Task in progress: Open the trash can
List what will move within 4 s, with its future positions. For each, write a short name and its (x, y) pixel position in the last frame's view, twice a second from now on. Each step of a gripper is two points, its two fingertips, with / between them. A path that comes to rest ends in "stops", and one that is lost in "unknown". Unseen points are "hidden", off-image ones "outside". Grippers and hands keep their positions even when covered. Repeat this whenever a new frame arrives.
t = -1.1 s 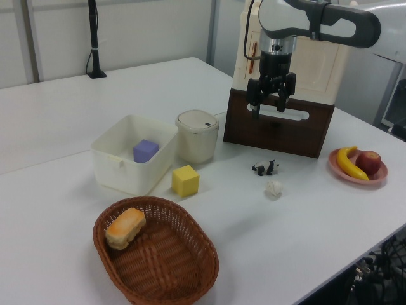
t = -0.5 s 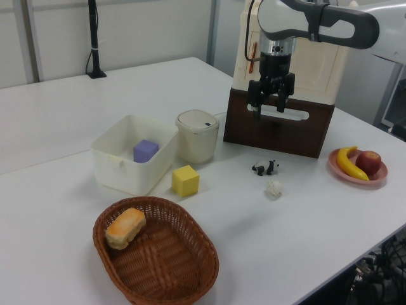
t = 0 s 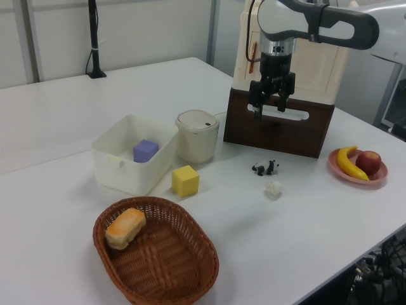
gripper: (281, 111)/(259, 119) (278, 114)/(259, 121) (278, 112)/(261, 118) (242, 94)/(239, 95) (224, 103)/(221, 104) (214, 114)/(211, 115) (210, 121)/(207, 122) (208, 113)/(205, 114) (246, 106)/(238, 108)

